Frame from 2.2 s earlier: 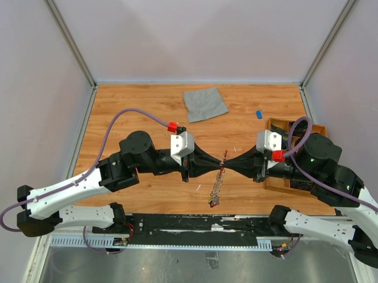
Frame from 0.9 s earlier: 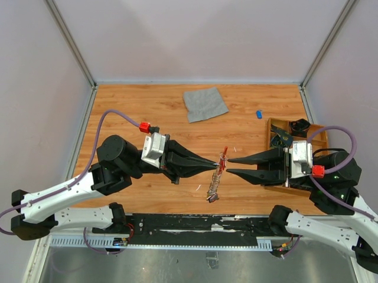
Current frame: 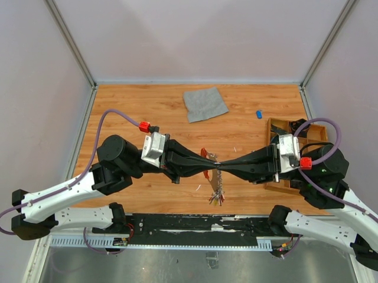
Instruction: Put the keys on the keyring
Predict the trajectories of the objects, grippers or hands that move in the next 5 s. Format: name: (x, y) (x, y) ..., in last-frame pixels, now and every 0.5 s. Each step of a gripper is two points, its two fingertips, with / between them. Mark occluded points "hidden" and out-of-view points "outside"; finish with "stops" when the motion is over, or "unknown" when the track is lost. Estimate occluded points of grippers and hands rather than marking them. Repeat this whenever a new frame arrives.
metal keyring holder with red handle: (213, 174) (219, 175) (222, 172) (222, 170) (221, 170) (220, 168) (221, 172) (222, 173) (224, 172) (225, 172) (225, 175)
robot's right gripper: (216, 165)/(216, 164) (219, 166)/(219, 165) (221, 164)/(221, 164) (222, 164)/(222, 163) (226, 165)/(227, 158) (224, 167)/(225, 161) (223, 168)/(223, 163) (221, 166)/(221, 165) (221, 165)/(221, 165) (225, 166)/(225, 166) (229, 165)/(229, 164)

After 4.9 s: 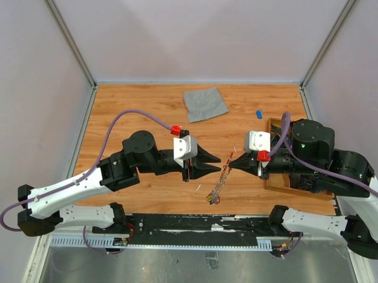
metal keyring holder with red handle: (224, 176) (223, 175) (222, 171) (222, 164) (218, 164) (214, 167) (212, 169) (215, 172) (215, 169) (214, 171) (213, 175)
robot's left gripper: (220, 161)/(221, 168) (225, 162)/(225, 169) (227, 167)/(227, 167) (224, 159)/(224, 159) (219, 154)/(219, 154) (207, 171)/(207, 171) (206, 178)/(206, 178) (208, 178)/(208, 178) (211, 166)/(211, 166) (210, 167)/(210, 167) (211, 171)/(211, 171)
robot's right gripper: (229, 165)/(229, 165) (228, 164)/(228, 164) (227, 165)/(227, 164) (236, 167)/(237, 158) (240, 158)/(244, 148) (235, 165)/(240, 154) (229, 169)/(234, 157) (233, 171)/(237, 161) (236, 172)/(238, 164) (221, 173)/(222, 166) (214, 172)/(214, 165)

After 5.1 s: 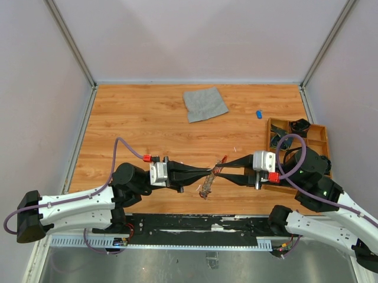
robot's left gripper: (211, 171)/(211, 171) (211, 173)/(211, 173) (212, 176)/(212, 176) (213, 176)/(213, 176) (208, 160)/(210, 169) (214, 162)/(216, 171) (216, 164)/(218, 171) (217, 166)/(218, 172) (218, 167)/(218, 171) (218, 169)/(218, 169) (215, 172)/(215, 172)
robot's right gripper: (214, 173)/(214, 166) (212, 175)/(212, 168) (211, 176)/(211, 172) (210, 174)/(210, 174) (216, 169)/(216, 168) (220, 167)/(220, 167) (220, 168)/(220, 167) (218, 168)/(218, 168) (217, 168)/(217, 168) (217, 170)/(217, 167) (221, 175)/(222, 168)

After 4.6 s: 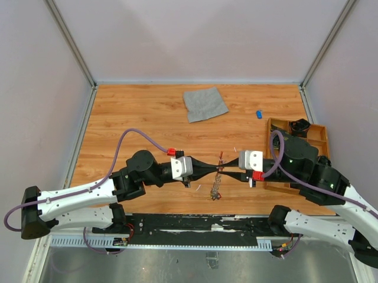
metal keyring holder with red handle: (219, 175) (214, 179) (213, 180) (211, 182) (213, 179) (216, 175) (218, 172) (218, 172) (218, 173) (212, 173) (203, 173)
robot's left gripper: (218, 169)/(218, 169) (214, 174)/(214, 174) (212, 176)/(212, 176) (212, 176)/(212, 176) (212, 176)/(212, 176) (211, 167)/(212, 174) (217, 163)/(218, 169) (219, 164)/(220, 168) (220, 165)/(220, 165) (215, 166)/(215, 166) (205, 171)/(205, 171)
robot's right gripper: (218, 171)/(218, 167) (221, 176)/(221, 170) (217, 179)/(217, 173) (213, 179)/(213, 173) (212, 176)/(212, 175) (216, 169)/(216, 169) (220, 166)/(220, 166) (221, 166)/(221, 166) (221, 166)/(221, 164) (225, 167)/(227, 155) (212, 173)/(214, 160)

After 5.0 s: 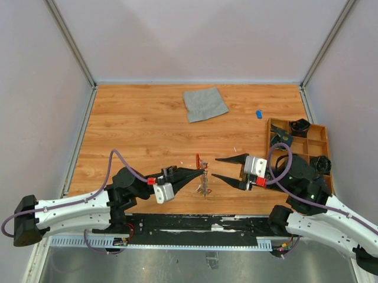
metal keyring holder with red handle: (202, 173) (198, 180) (194, 182) (194, 181) (195, 182) (200, 184) (207, 181) (209, 178) (210, 176) (210, 181) (209, 183)
robot's left gripper: (204, 172)/(204, 172) (198, 175)/(198, 175) (197, 180)/(197, 180) (197, 181)/(197, 181) (197, 181)/(197, 181) (198, 179)/(198, 180) (200, 169)/(202, 177) (207, 171)/(208, 180) (209, 174)/(209, 177) stops
robot's right gripper: (211, 173)/(214, 160) (211, 180)/(211, 172) (208, 179)/(208, 172) (205, 183)/(204, 175) (200, 185)/(199, 179) (200, 180)/(200, 179) (207, 177)/(207, 176) (210, 174)/(210, 173) stops

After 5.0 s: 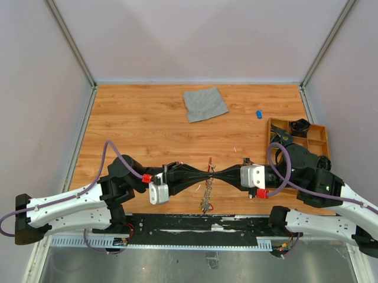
metal keyring holder with red handle: (209, 183) (210, 182) (212, 177) (211, 178) (204, 170) (202, 165) (197, 161) (197, 159) (199, 161) stops
robot's left gripper: (210, 174)/(210, 177) (211, 174)/(211, 176) (213, 172)/(213, 172) (212, 168)/(212, 168) (206, 161)/(206, 161) (202, 150)/(202, 150) (198, 144)/(198, 144) (198, 145)/(198, 145) stops
robot's right gripper: (211, 175)/(211, 175) (211, 176)/(211, 175) (214, 175)/(214, 164) (232, 136)/(240, 126) (246, 121)/(261, 116) (248, 117)/(262, 119) (256, 106)/(266, 110) (259, 104)/(266, 107) (259, 107)/(264, 109) (258, 108)/(264, 111) (259, 110)/(260, 111)

